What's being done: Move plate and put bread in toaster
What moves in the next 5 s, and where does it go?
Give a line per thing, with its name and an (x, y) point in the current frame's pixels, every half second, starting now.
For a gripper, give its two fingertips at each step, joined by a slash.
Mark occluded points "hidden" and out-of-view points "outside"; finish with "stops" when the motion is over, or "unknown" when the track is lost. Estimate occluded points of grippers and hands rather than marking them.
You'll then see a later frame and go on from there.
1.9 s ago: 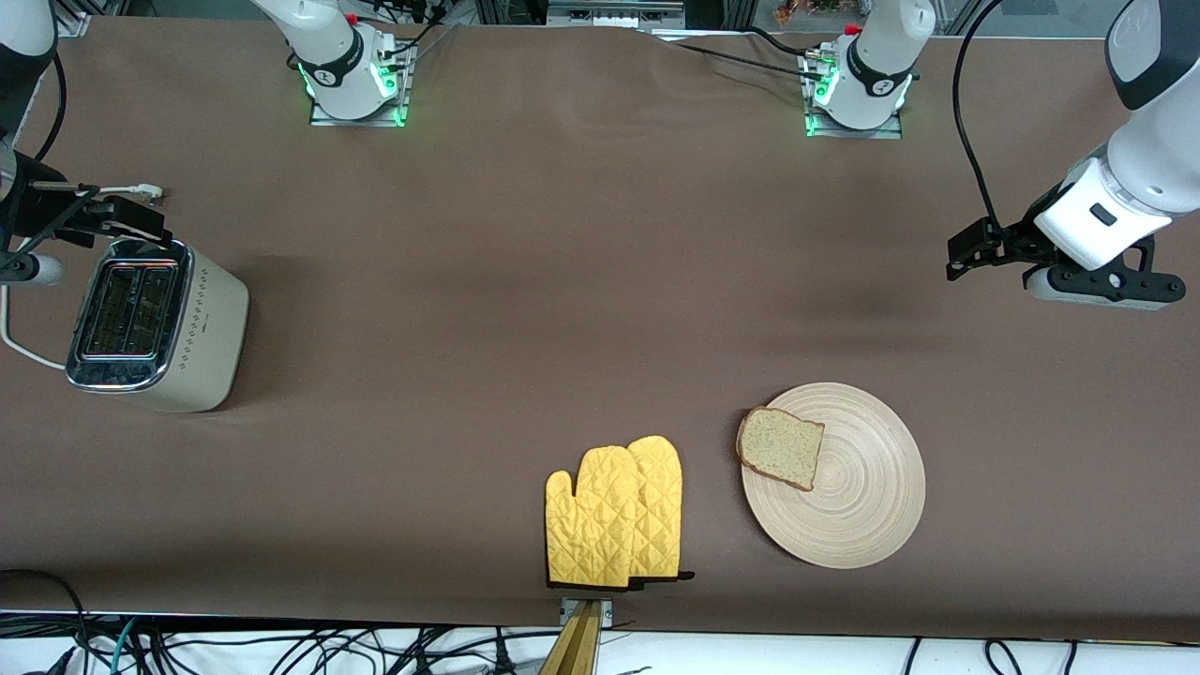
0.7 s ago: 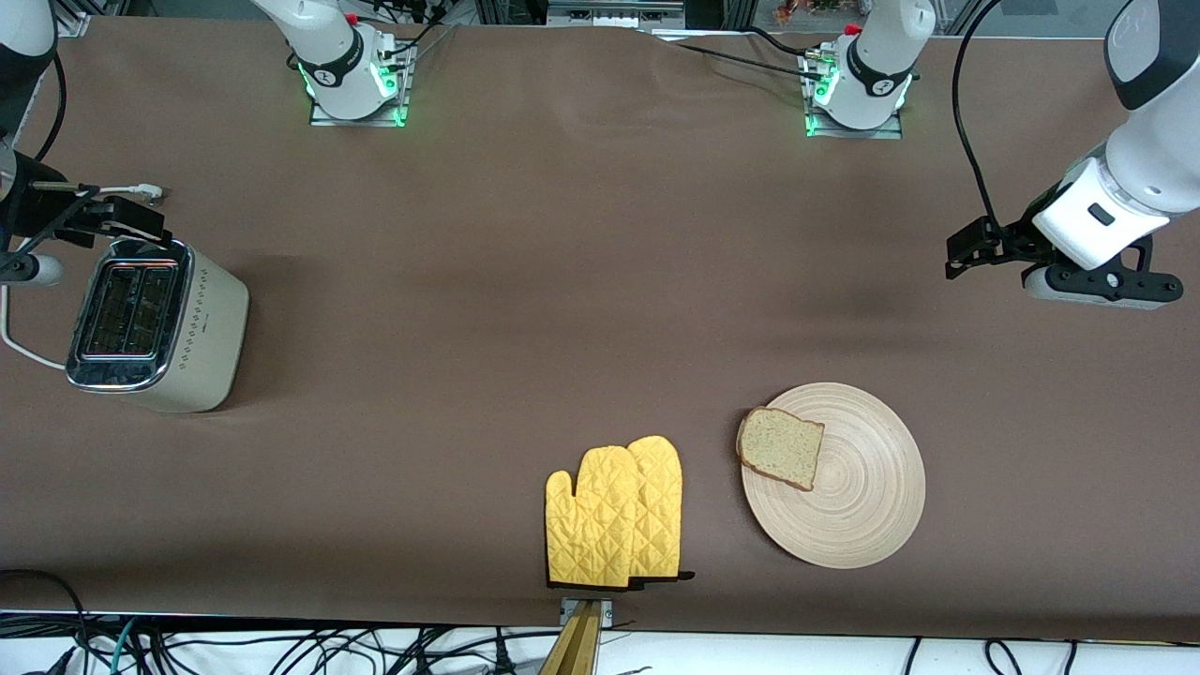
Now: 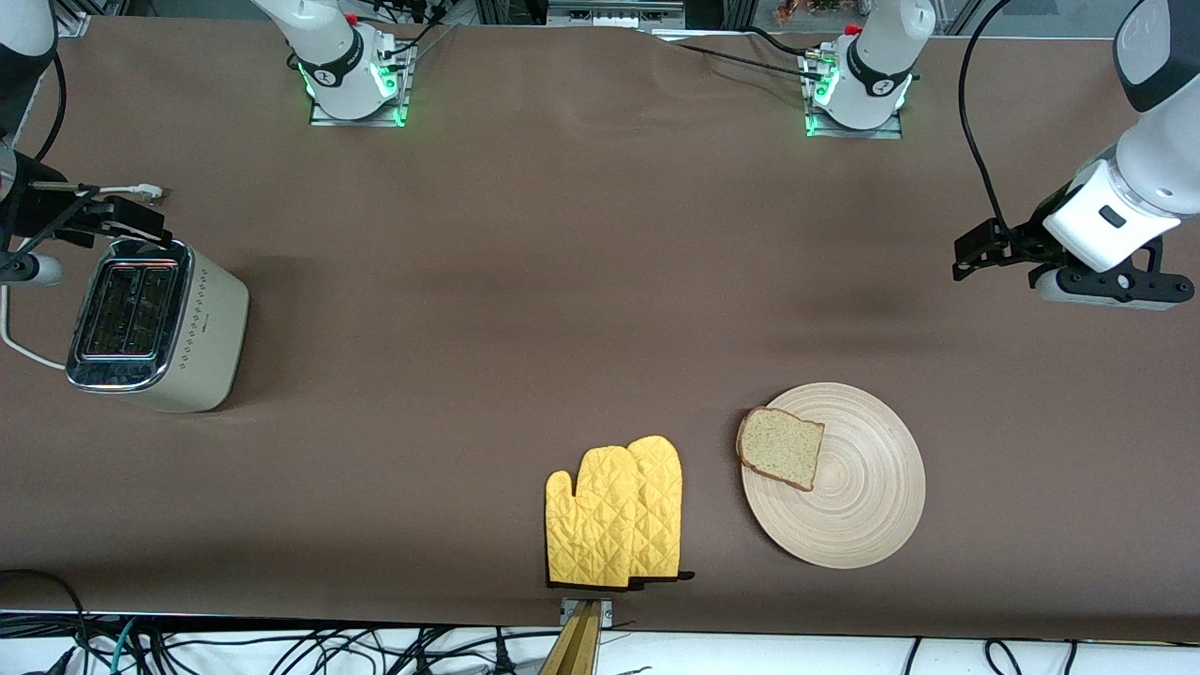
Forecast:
round wooden plate: (832, 474) (832, 474) (832, 474) (832, 474) (832, 474) (832, 474) (832, 474) (832, 474) (831, 476) (808, 455) (709, 404)
slice of bread: (780, 446) (780, 446) (780, 446) (780, 446) (780, 446) (780, 446) (779, 446) (778, 448) (774, 466) (753, 444) (661, 385)
robot's left gripper: (958, 273)/(1027, 279) (983, 310)/(1038, 308) (983, 377)/(1017, 379) (961, 412)/(971, 412) (934, 423)/(944, 424) (920, 444)/(918, 440) (908, 456)/(909, 453) (903, 454)/(903, 453) (900, 452)/(900, 452) (882, 440)/(882, 440) (793, 403)/(793, 404)

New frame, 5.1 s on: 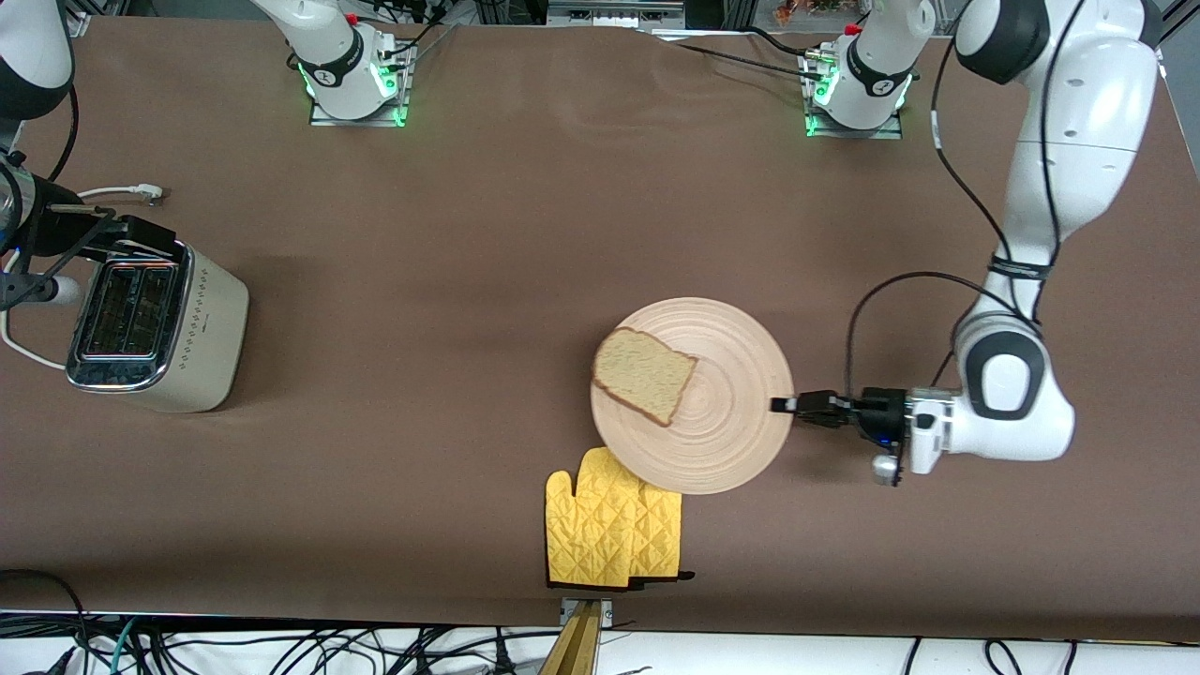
round wooden plate: (692, 396) (618, 378) (619, 359) (623, 344) stops
slice of bread: (645, 375) (571, 370) (574, 352) (581, 337) (592, 336) stops
robot's left gripper: (774, 403)/(775, 404) (693, 373)/(695, 373) (691, 337)/(693, 337) (693, 336)/(704, 341) (769, 335)/(793, 358) (833, 302)/(882, 326) (863, 264)/(934, 278) (925, 260)/(998, 263) (916, 234)/(989, 238) stops
robot's right gripper: (108, 255)/(177, 256) (107, 261)/(176, 262) (116, 270)/(184, 271) (135, 275)/(201, 274) (217, 300)/(273, 301) (322, 327)/(370, 334) (430, 344)/(478, 357) (490, 341)/(538, 351) (520, 334)/(567, 342) (536, 329)/(583, 334) (545, 322)/(592, 326)

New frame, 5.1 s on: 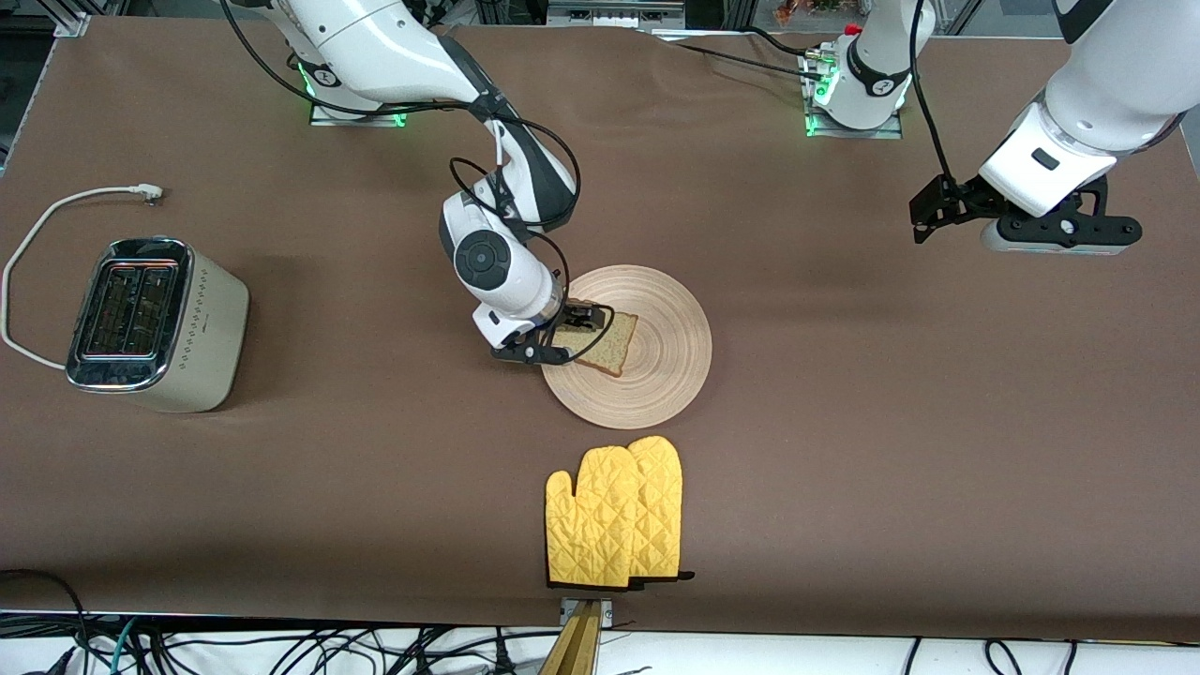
slice of bread: (593, 336) (602, 338) (606, 339) (585, 345) (499, 330) (384, 304) (206, 268) (85, 271) (71, 291) (58, 312) (59, 319)
robot's right gripper: (546, 322)/(592, 326) (559, 325)/(579, 327) (569, 325)/(572, 325) (557, 331)/(559, 331) (489, 323)/(491, 324) (342, 285)/(346, 286) (149, 247)/(153, 247) (8, 250)/(13, 250) outside outside outside

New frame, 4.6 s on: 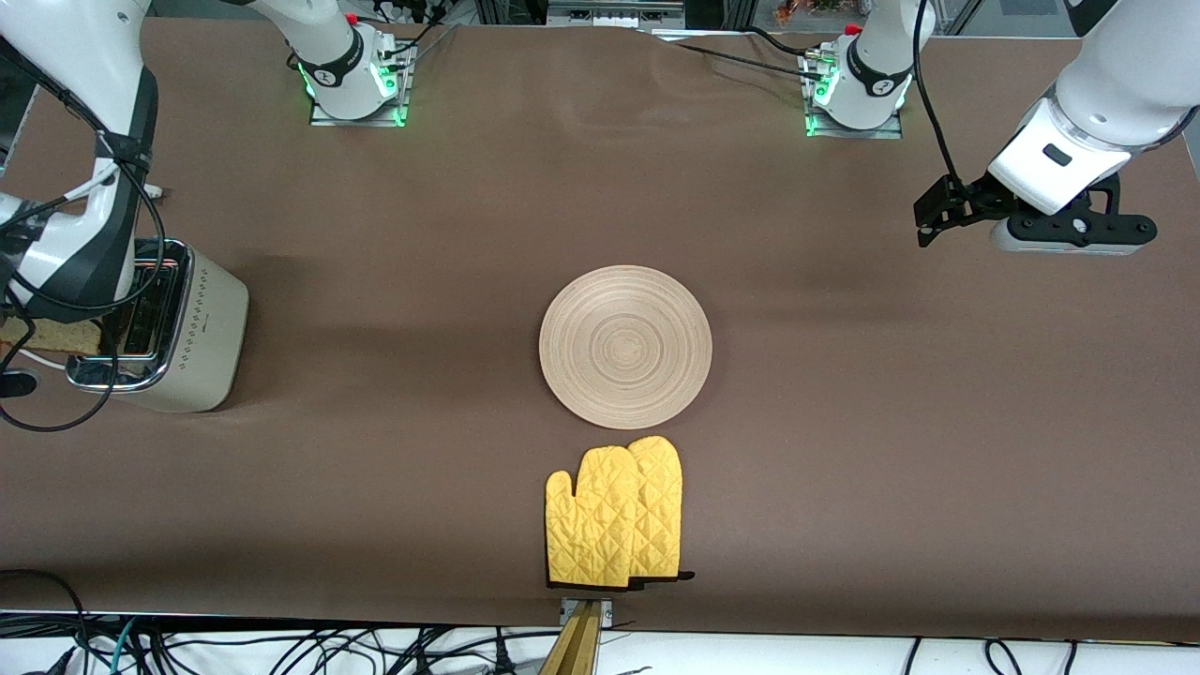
slice of bread: (54, 317) (61, 319) (67, 322) (73, 324) (86, 307) (85, 302) (81, 300) (87, 305) (88, 310) (91, 313) (99, 312)
robot's left gripper: (923, 239)/(998, 242) (924, 243)/(997, 246) (933, 245)/(1007, 247) (938, 248)/(1012, 249) (939, 250)/(1012, 251) stops
robot's right gripper: outside outside/(2, 315) (14, 312)/(18, 312) (4, 294)/(8, 294) outside outside/(1, 293) outside outside (6, 312)/(10, 312) (4, 315)/(8, 315) (20, 307)/(24, 307)

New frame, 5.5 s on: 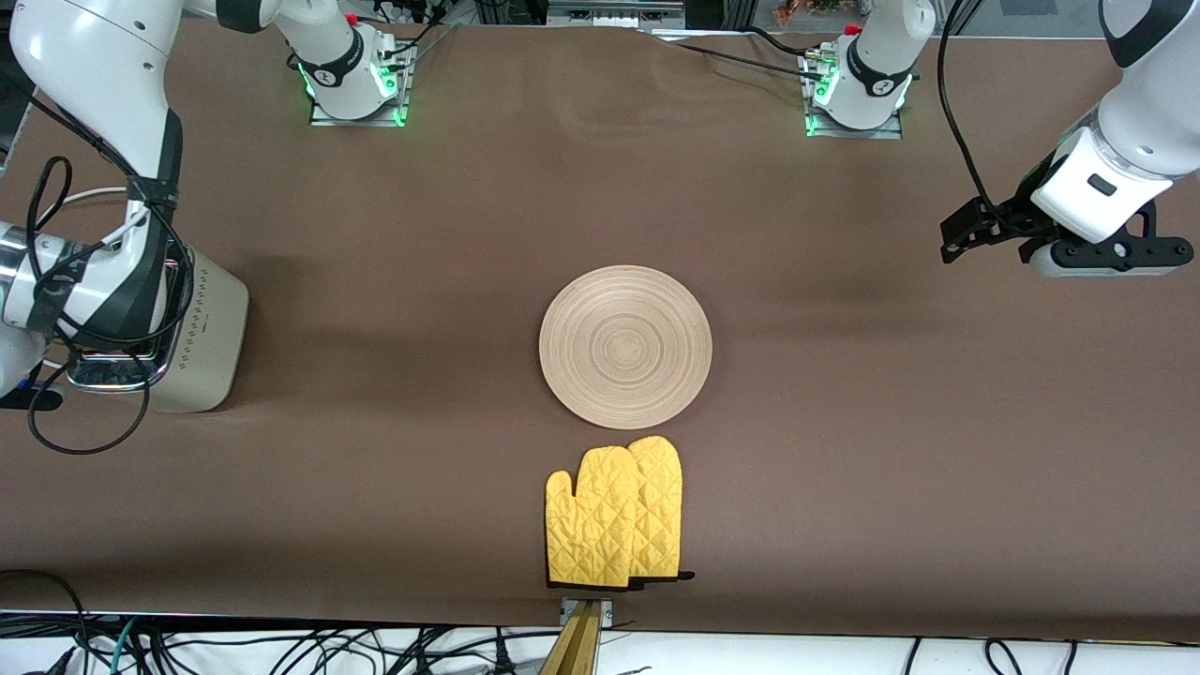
robot's right gripper: (38, 300)/(42, 301) (71, 305)/(75, 305) (73, 305)/(86, 307) (37, 308)/(110, 319) (59, 304)/(138, 314) (147, 306)/(219, 305) (150, 306)/(218, 295) (75, 271)/(146, 264) (77, 244)/(149, 237) stops

